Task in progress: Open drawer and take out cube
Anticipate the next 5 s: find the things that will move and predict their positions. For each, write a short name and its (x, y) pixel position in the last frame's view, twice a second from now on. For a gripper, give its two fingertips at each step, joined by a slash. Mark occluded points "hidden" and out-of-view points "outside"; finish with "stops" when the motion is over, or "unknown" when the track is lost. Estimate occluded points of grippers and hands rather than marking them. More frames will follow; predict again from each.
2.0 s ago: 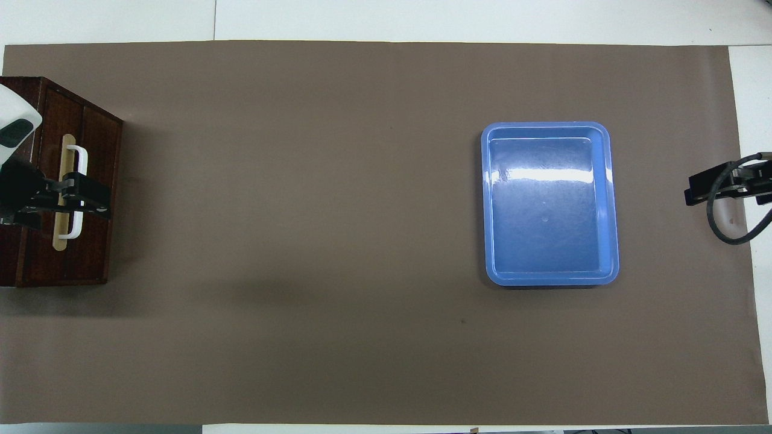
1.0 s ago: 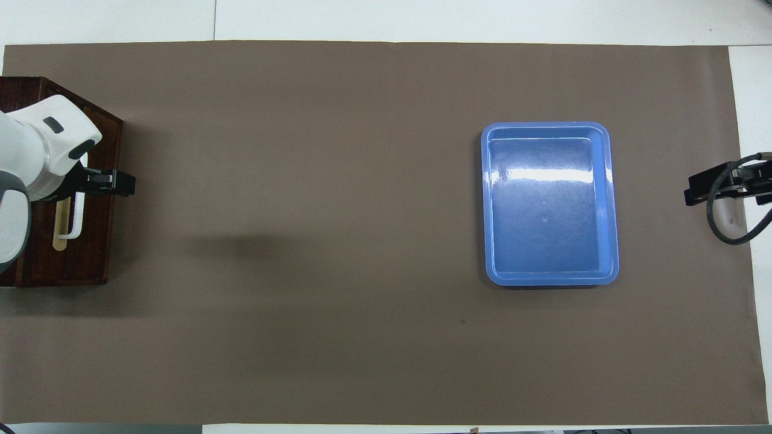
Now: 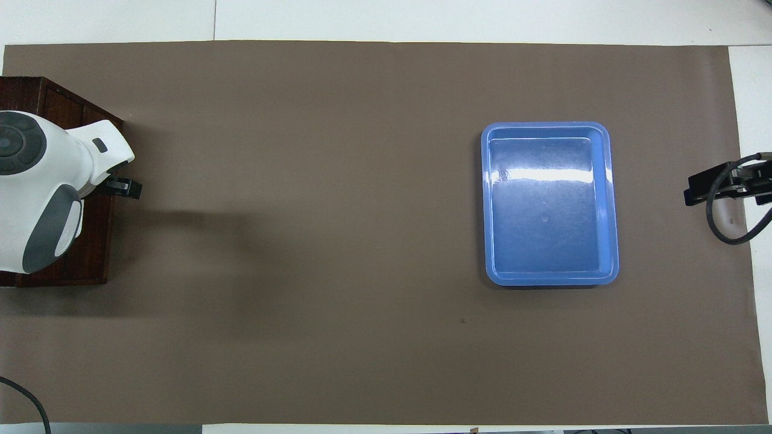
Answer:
wooden drawer with white handle: (17, 186) (40, 186) (92, 186) stops
yellow cube: hidden hidden (115, 197) hidden (115, 197) (114, 197) (111, 199) (94, 185) (183, 173) (266, 179) (337, 188)
robot's left gripper: (123, 189)/(67, 178) (140, 191)/(87, 178) (216, 196)/(167, 180) (219, 183)/(164, 176) (91, 141)/(33, 156) (118, 168)/(68, 187) (123, 185)/(91, 196) (107, 171)/(76, 183) (168, 149)/(146, 174) (290, 164)/(287, 194) (333, 174)/(338, 204)
robot's right gripper: (757, 197)/(691, 198) (757, 197)/(690, 198) (757, 197)/(690, 198) (756, 197)/(690, 198) (756, 197)/(690, 198) (754, 196)/(688, 198) (720, 204)/(658, 199) (598, 233)/(549, 204) (507, 226)/(470, 188) (493, 224)/(460, 182) (442, 220)/(422, 173)

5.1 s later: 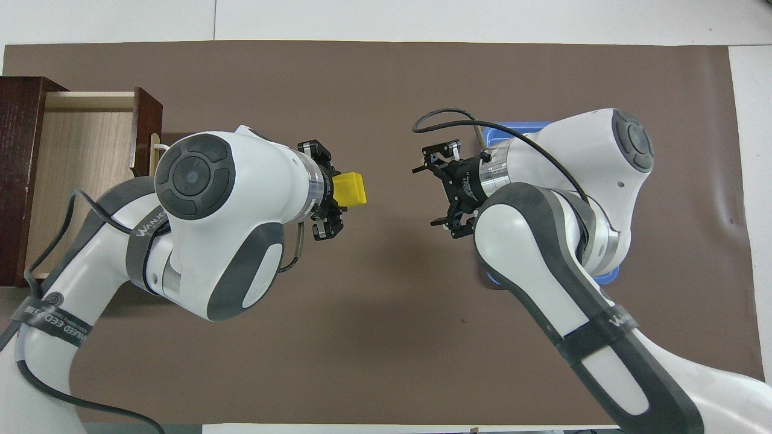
wooden drawer with white handle: (92, 186) (92, 186) (92, 186) (92, 186) (92, 186) (92, 186) (92, 186) (89, 186) (79, 186) (41, 186) (17, 186)
yellow cube: (347, 189) (385, 210) (383, 209) (381, 208) (376, 202) (375, 199) (373, 192) (437, 166) (523, 145) (518, 158) (515, 168)
robot's left gripper: (335, 175)/(340, 206) (371, 197)/(377, 225) (367, 195)/(374, 224) (365, 194)/(372, 223) (359, 189)/(367, 217) (360, 186)/(368, 215) (342, 178)/(356, 228) (218, 161)/(226, 210) (130, 154)/(132, 204) (64, 157)/(61, 207) (51, 157)/(43, 207)
robot's right gripper: (433, 220)/(416, 172) (389, 224)/(375, 178) (384, 223)/(371, 176) (384, 221)/(372, 177) (378, 216)/(370, 189) (379, 214)/(371, 186) (380, 204)/(372, 175) (442, 179)/(438, 150) (518, 165)/(517, 139) (512, 173)/(510, 148) (510, 184)/(506, 160)

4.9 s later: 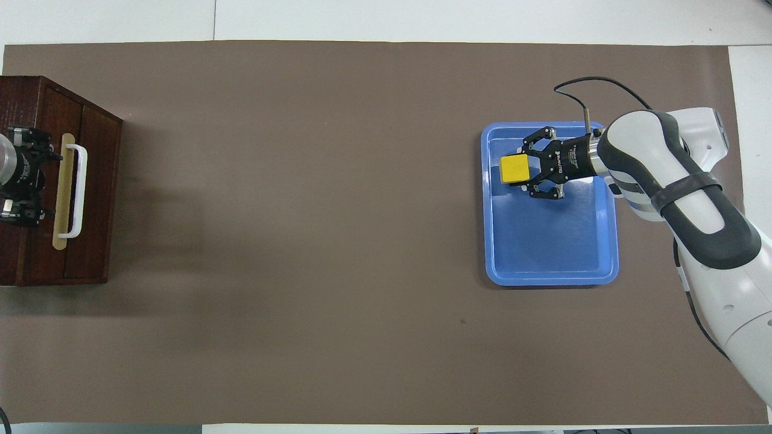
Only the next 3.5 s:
robot's left gripper: (49, 158)/(44, 208) (68, 157)/(32, 200) (114, 208)/(54, 226) (150, 224)/(89, 234) (142, 214)/(81, 225) (136, 215)/(74, 226) (122, 221)/(59, 234) (112, 221)/(47, 235)
robot's right gripper: (510, 184)/(506, 160) (511, 181)/(509, 157) (517, 188)/(513, 147) (518, 185)/(514, 144) (530, 171)/(524, 123) (615, 188)/(578, 144) (722, 180)/(658, 179) (708, 191)/(648, 199)

